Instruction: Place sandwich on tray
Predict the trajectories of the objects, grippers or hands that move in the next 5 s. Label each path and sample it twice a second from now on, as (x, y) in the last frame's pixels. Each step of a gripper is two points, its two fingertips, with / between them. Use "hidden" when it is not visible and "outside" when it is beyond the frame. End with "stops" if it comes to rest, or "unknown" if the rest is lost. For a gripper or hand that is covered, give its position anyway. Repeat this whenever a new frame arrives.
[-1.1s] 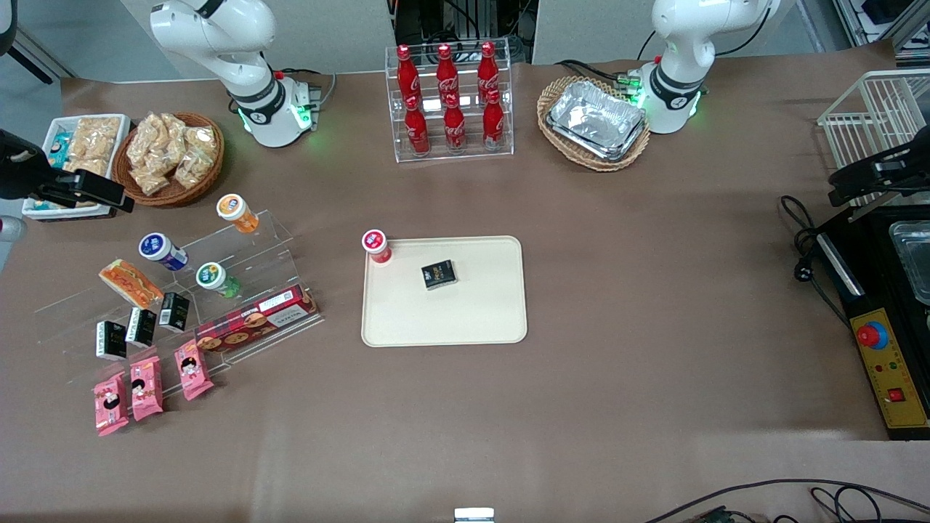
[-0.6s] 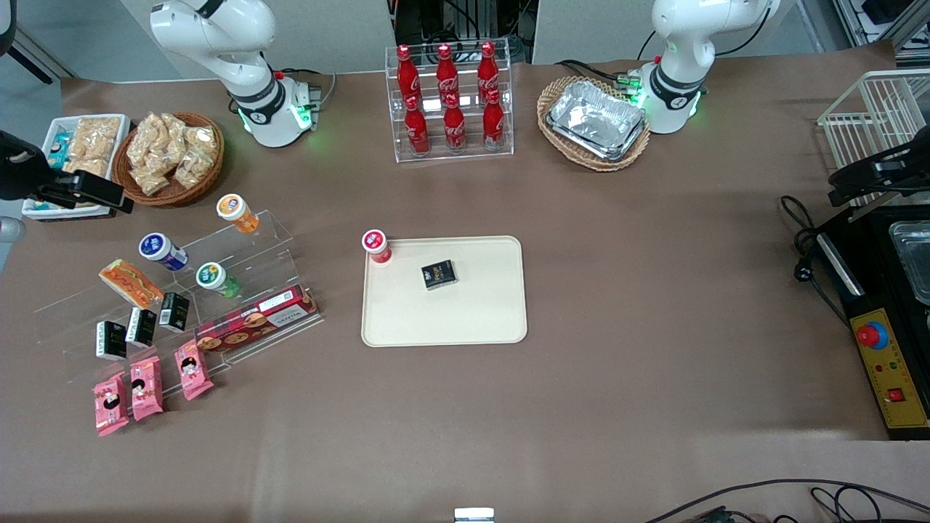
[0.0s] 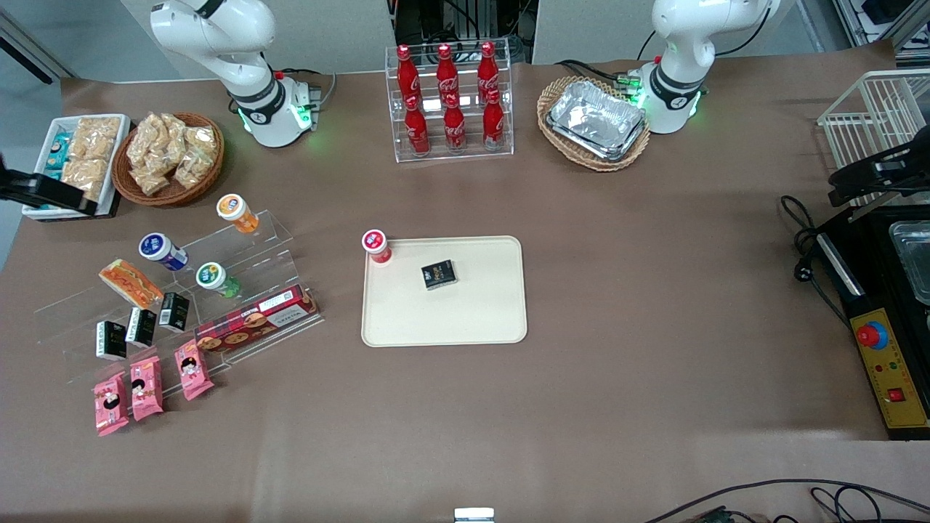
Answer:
wrapped triangular sandwich: (131, 282) (131, 282) (131, 282) (131, 282) (131, 282) (131, 282) (130, 284) (126, 288) (126, 288) (125, 294) (113, 301)
gripper: (50, 203)/(99, 211) outside/(44, 201) (24, 235)/(71, 219) (61, 253)/(104, 234) (80, 264)/(120, 243) (88, 277)/(128, 255) (91, 287)/(130, 266) (86, 286)/(121, 266) (88, 289)/(123, 269) (104, 294)/(130, 278) (96, 298)/(118, 284)

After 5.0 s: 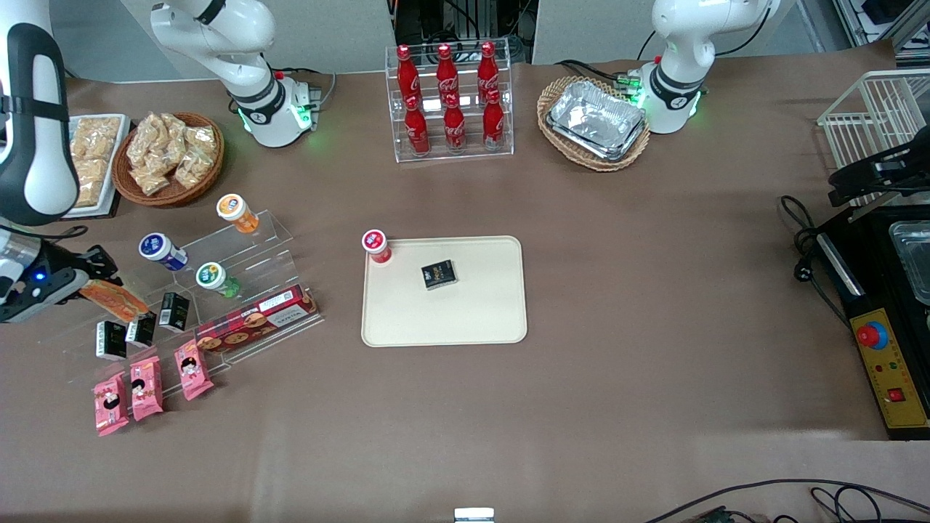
wrapped triangular sandwich: (113, 301) (100, 304) (160, 306) (302, 303) (386, 306) (413, 322) (420, 327) stops
gripper: (96, 298)/(119, 284) (83, 302)/(106, 285) (143, 311)/(163, 288) (284, 307)/(293, 282) (395, 309)/(398, 285) (420, 325)/(421, 304) (426, 337)/(429, 309) (418, 347)/(426, 306) (333, 353)/(356, 307) (148, 343)/(193, 301) outside/(48, 291)

